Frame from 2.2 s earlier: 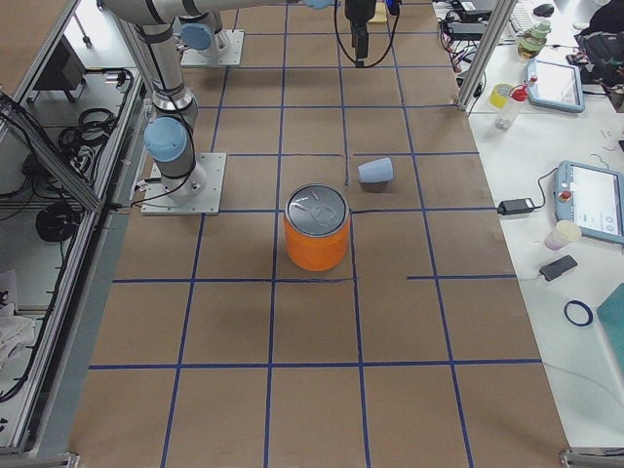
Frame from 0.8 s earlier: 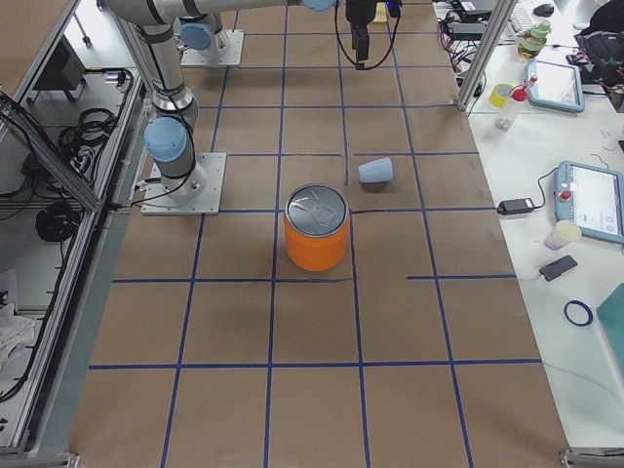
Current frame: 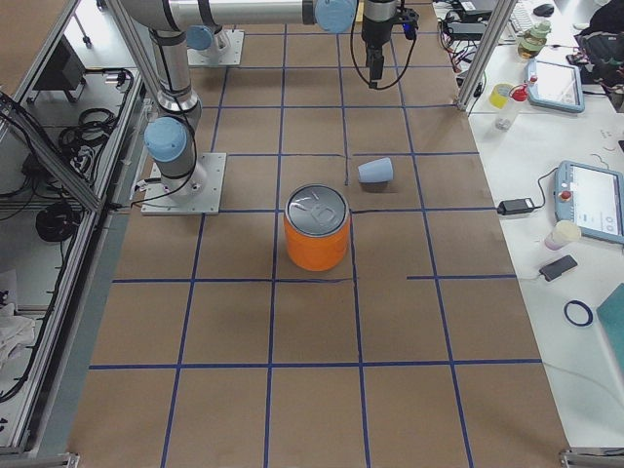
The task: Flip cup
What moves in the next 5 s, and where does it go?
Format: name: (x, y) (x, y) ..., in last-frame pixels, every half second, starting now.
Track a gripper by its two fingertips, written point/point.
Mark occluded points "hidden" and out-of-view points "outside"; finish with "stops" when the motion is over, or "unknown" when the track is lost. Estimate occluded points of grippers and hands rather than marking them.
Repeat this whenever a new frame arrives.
light blue cup: (375, 172) (375, 172) (375, 172) (375, 164) (374, 149) (373, 135) (370, 117) (364, 95) (360, 92) (356, 90) (354, 90)
robot's right gripper: (369, 68)/(373, 87) (382, 117)/(388, 137) (376, 151)/(383, 170) (373, 163)/(380, 182) (374, 168)/(381, 184) (373, 147)/(382, 162) (367, 104)/(380, 116) (357, 94)/(375, 97) (349, 95)/(367, 92) (346, 95)/(364, 91) (343, 95)/(361, 92)

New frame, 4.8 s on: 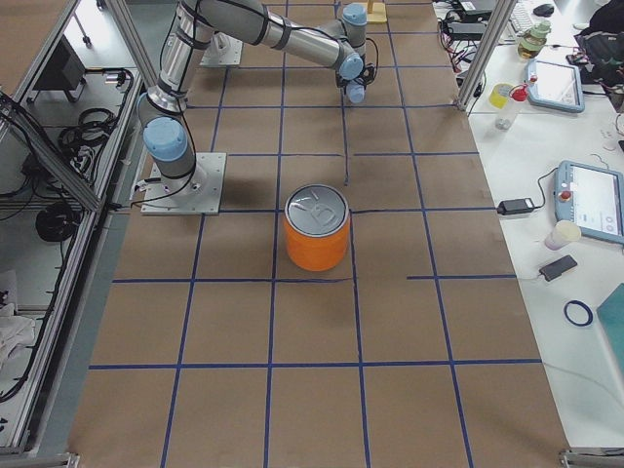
robot's left gripper: outside outside outside outside outside (349, 24)/(351, 26) (349, 52)/(354, 50) (350, 72)/(355, 68) (350, 82)/(356, 76) (350, 87)/(354, 83) (355, 83)/(356, 82)
robot's right gripper: (345, 95)/(362, 91) (342, 96)/(359, 93) (342, 88)/(364, 84) (336, 67)/(360, 64) (330, 52)/(357, 54) (332, 41)/(353, 52) (335, 34)/(342, 51) (344, 41)/(346, 60) (346, 49)/(347, 68) stops

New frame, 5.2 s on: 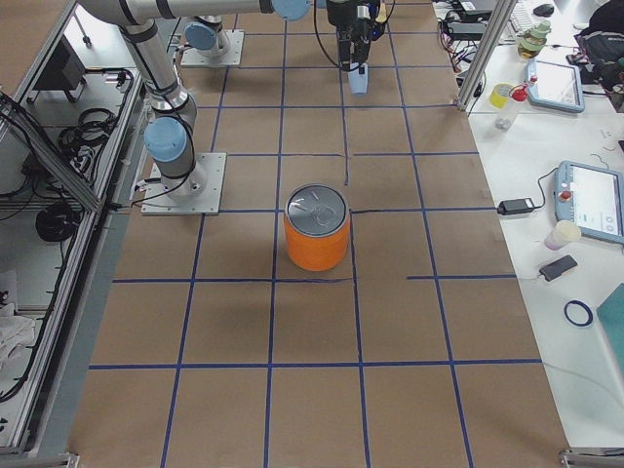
light blue cup: (358, 78) (361, 63) (364, 49) (367, 34) (372, 34) (376, 34) stops
robot's left gripper: (360, 77)/(361, 77) (372, 62)/(373, 61) (372, 51)/(373, 51) (367, 39)/(367, 40) (370, 36)/(370, 37) (373, 40)/(373, 42) (373, 43)/(373, 45) (374, 31)/(371, 40) (365, 8)/(365, 21) outside outside

